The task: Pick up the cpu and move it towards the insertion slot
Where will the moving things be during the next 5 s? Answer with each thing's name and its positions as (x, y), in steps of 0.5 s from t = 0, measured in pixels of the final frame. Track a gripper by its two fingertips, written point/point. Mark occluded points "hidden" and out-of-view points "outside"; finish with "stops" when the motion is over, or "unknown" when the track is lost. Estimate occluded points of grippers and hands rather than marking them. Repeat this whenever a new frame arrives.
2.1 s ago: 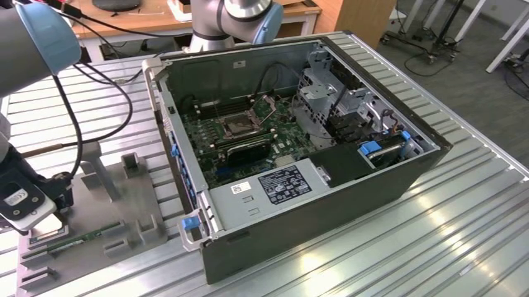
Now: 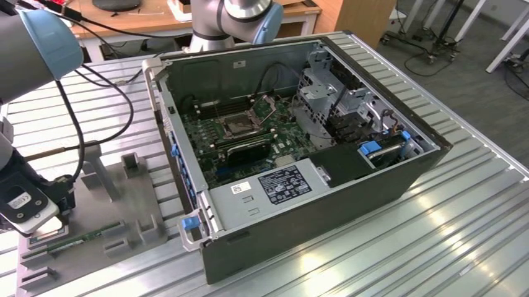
square silver CPU: (46, 227) (46, 227) (46, 227) (46, 227) (44, 224) (41, 220) (36, 215) (30, 209) (25, 205) stops
gripper: (106, 252)/(75, 264) (104, 253)/(77, 263) (104, 253)/(77, 263) (104, 253)/(77, 263) (103, 251)/(75, 261) (101, 248)/(73, 258) (98, 244)/(69, 255) (95, 240)/(66, 251) (93, 237)/(62, 247) stops

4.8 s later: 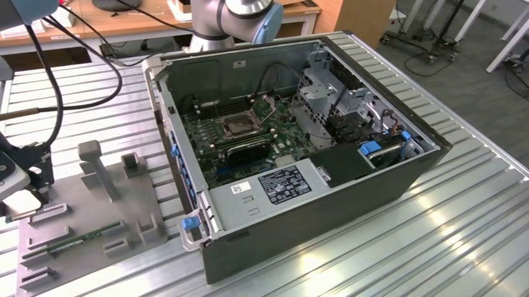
square silver CPU: (22, 203) (22, 203) (21, 202) (18, 199) (17, 198) (17, 198) (17, 198) (17, 198) (17, 198) (15, 196) (13, 194)

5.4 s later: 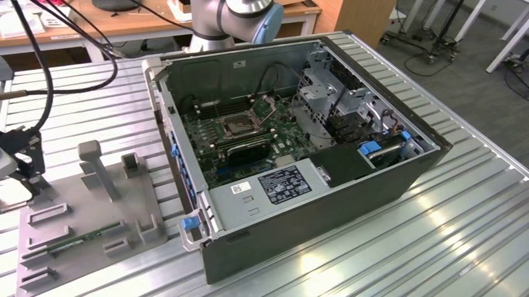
square silver CPU: (11, 193) (7, 189) (3, 184) (2, 183) (2, 182) (2, 181) (1, 181) (0, 179) (0, 178) (0, 177) hidden
gripper: (87, 228)/(55, 239) (84, 224)/(51, 235) (81, 220)/(48, 231) (80, 218)/(46, 229) (80, 218)/(46, 229) (80, 218)/(45, 229) (79, 217)/(45, 228) (78, 216)/(44, 227) (77, 214)/(42, 225) (75, 211)/(39, 222) (73, 208)/(37, 219)

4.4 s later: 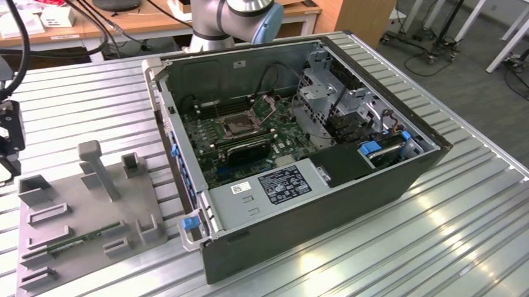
gripper: (75, 212)/(40, 223) (73, 209)/(37, 220) (71, 205)/(34, 217) (69, 202)/(31, 214) (67, 200)/(29, 211) (66, 198)/(27, 209) stops

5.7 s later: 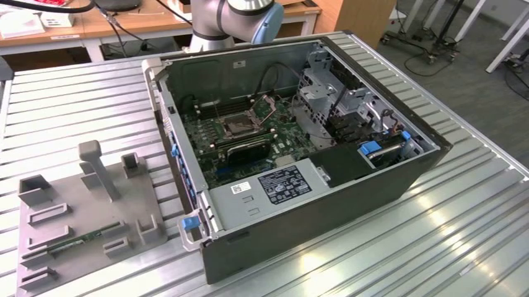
square silver CPU: hidden hidden hidden hidden hidden hidden hidden (1, 144) (6, 140) (13, 138) (23, 136)
gripper: (62, 192)/(22, 204) (62, 192)/(23, 203) (65, 192)/(26, 203) (65, 192)/(26, 203) (66, 191)/(27, 202) (69, 190)/(30, 201) (75, 189)/(37, 200) (82, 187)/(45, 198) (91, 184)/(54, 195) (100, 182)/(64, 192) (108, 180)/(73, 190)

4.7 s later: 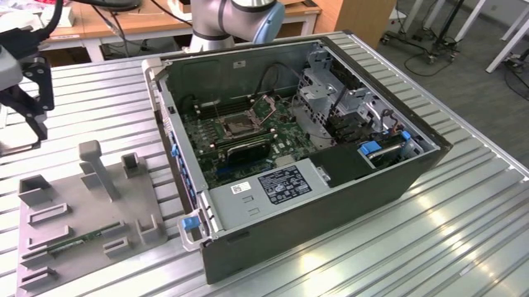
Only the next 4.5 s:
square silver CPU: (17, 137) (27, 135) (35, 134) (40, 133) (42, 132) (43, 131) (44, 131) (45, 131) (46, 130) (50, 130)
gripper: (103, 181)/(67, 191) (111, 179)/(76, 189) (118, 177)/(84, 187) (122, 176)/(88, 186) (124, 176)/(90, 185) (125, 175)/(91, 185) (125, 175)/(91, 184) (125, 174)/(91, 184) (127, 174)/(93, 183) (130, 173)/(97, 182)

